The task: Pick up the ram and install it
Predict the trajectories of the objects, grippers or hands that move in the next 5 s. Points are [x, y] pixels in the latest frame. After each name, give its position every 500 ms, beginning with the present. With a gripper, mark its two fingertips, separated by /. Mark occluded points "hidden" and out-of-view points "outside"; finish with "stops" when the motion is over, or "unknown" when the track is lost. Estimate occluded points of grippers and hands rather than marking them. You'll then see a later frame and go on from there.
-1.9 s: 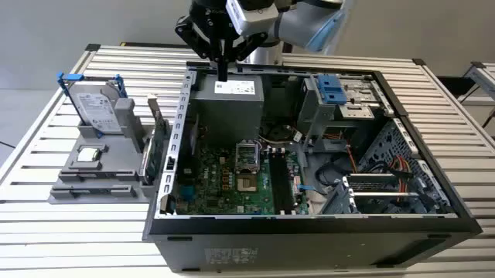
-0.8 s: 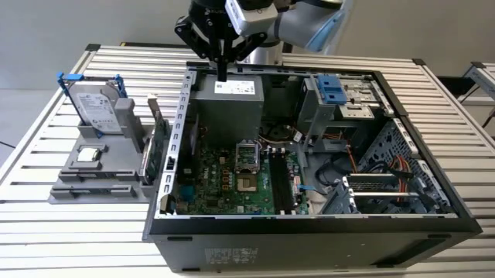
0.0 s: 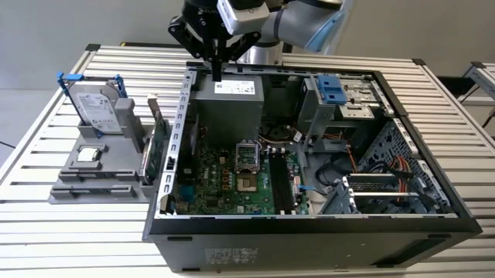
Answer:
gripper: [219, 78]/[219, 78] [215, 78]/[215, 78] [211, 78]/[211, 78] [208, 78]/[208, 78] [204, 78]/[204, 78] [200, 78]/[200, 78] [196, 78]/[196, 78] [191, 78]/[191, 78] [188, 77]/[188, 77] [183, 77]/[183, 77] [178, 77]/[178, 77]

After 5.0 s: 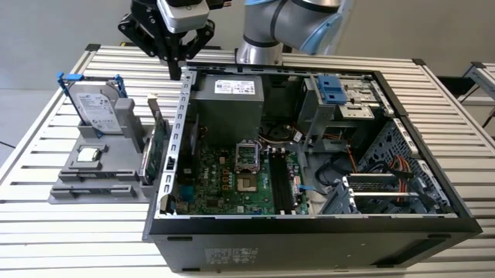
gripper: [178, 77]/[178, 77] [174, 77]/[174, 77] [171, 77]/[171, 77] [168, 77]/[168, 77] [165, 77]/[165, 77] [161, 77]/[161, 77] [158, 77]/[158, 77] [154, 77]/[154, 77] [151, 76]/[151, 76] [147, 76]/[147, 76] [144, 76]/[144, 76]

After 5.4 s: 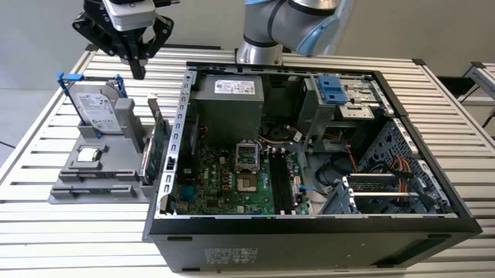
gripper: [141, 76]/[141, 76] [137, 76]/[137, 76] [133, 76]/[133, 76] [129, 76]/[129, 76] [124, 76]/[124, 76] [120, 76]/[120, 76] [116, 75]/[116, 75] [111, 75]/[111, 75] [108, 75]/[108, 75] [104, 75]/[104, 75] [101, 75]/[101, 75]

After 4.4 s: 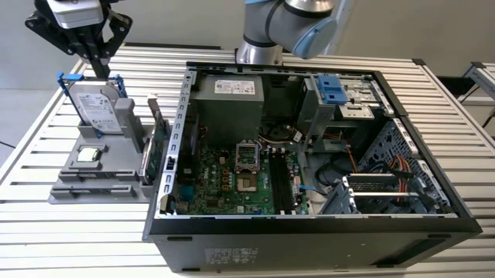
gripper: [105, 75]/[105, 75] [102, 75]/[102, 75] [98, 75]/[98, 75] [95, 75]/[95, 75] [92, 75]/[92, 75] [89, 75]/[89, 75] [85, 75]/[85, 75] [82, 75]/[82, 75] [79, 74]/[79, 74] [76, 74]/[76, 74] [73, 74]/[73, 74]

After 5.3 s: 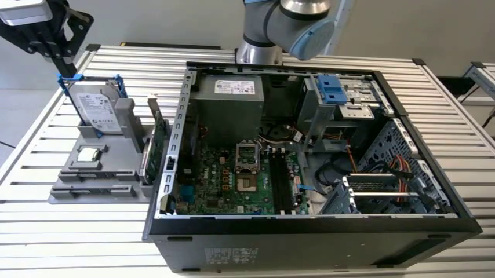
gripper: [71, 74]/[71, 74] [68, 74]/[68, 74] [68, 74]/[68, 74] [68, 74]/[68, 74] [68, 75]/[68, 75] [67, 76]/[67, 76] [66, 77]/[66, 77] [65, 79]/[65, 79] [64, 80]/[64, 80] [62, 82]/[62, 82] [61, 85]/[61, 85]

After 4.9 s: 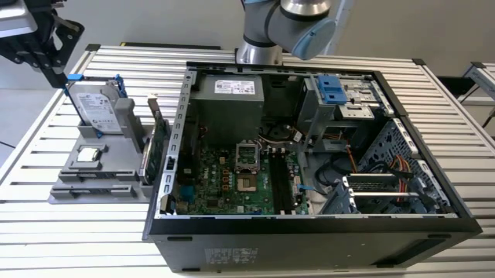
gripper: [61, 84]/[61, 84] [59, 87]/[59, 87] [57, 89]/[57, 89] [56, 92]/[56, 92] [54, 94]/[54, 94] [53, 96]/[53, 96] [51, 100]/[51, 100] [49, 103]/[49, 103] [47, 106]/[47, 106] [44, 109]/[44, 109] [42, 112]/[42, 112]

